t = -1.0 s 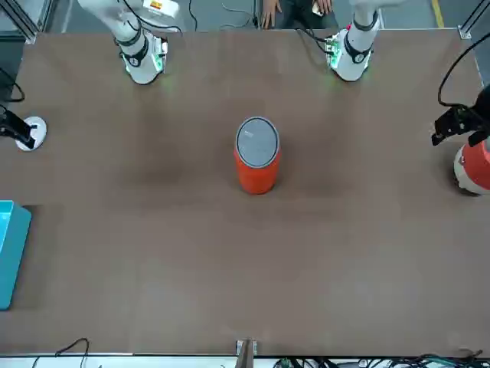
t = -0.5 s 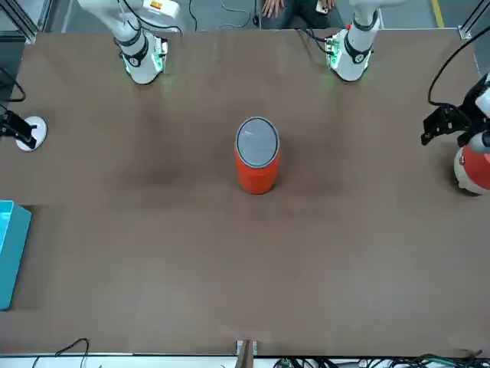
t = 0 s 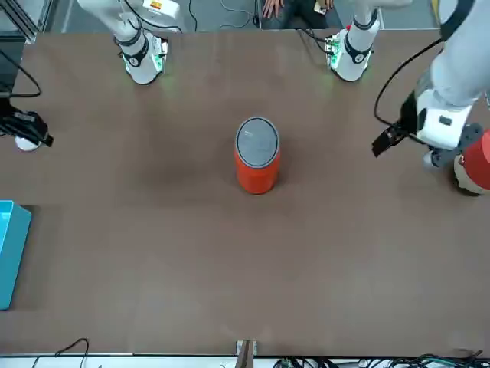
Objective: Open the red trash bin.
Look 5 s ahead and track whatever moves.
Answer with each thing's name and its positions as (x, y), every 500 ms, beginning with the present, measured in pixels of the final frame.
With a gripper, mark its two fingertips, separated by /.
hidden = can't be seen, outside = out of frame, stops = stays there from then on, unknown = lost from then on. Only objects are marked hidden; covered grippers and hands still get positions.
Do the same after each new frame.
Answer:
left gripper: (50, 146)/(52, 140) (120, 135)/(123, 129) (186, 129)/(189, 124) (227, 129)/(230, 125) (242, 135)/(246, 131) (246, 140)/(250, 135) (250, 144)/(253, 140) (250, 145)/(254, 140) (250, 139)/(253, 134) (200, 136)/(205, 131) (107, 146)/(111, 140)
right gripper: (376, 156)/(374, 149) (340, 148)/(335, 143) (316, 147)/(310, 143) (295, 151)/(290, 149) (290, 158)/(285, 157) (289, 159)/(283, 157) (288, 159)/(283, 157) (288, 159)/(283, 157) (288, 159)/(283, 157) (296, 163)/(289, 160) (315, 171)/(305, 169)

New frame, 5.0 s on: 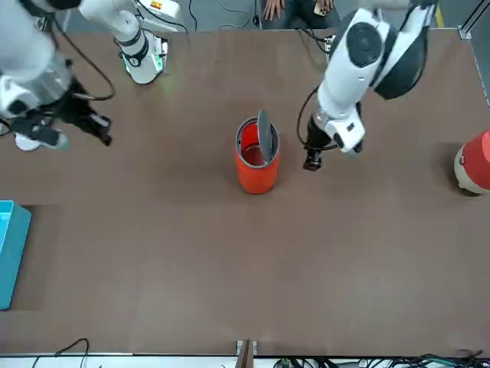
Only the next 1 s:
left gripper: (107, 146)/(111, 140) (18, 136)/(21, 131) (24, 136)/(28, 130)
right gripper: (315, 171)/(305, 169) (359, 192)/(350, 188) (416, 186)/(411, 181)

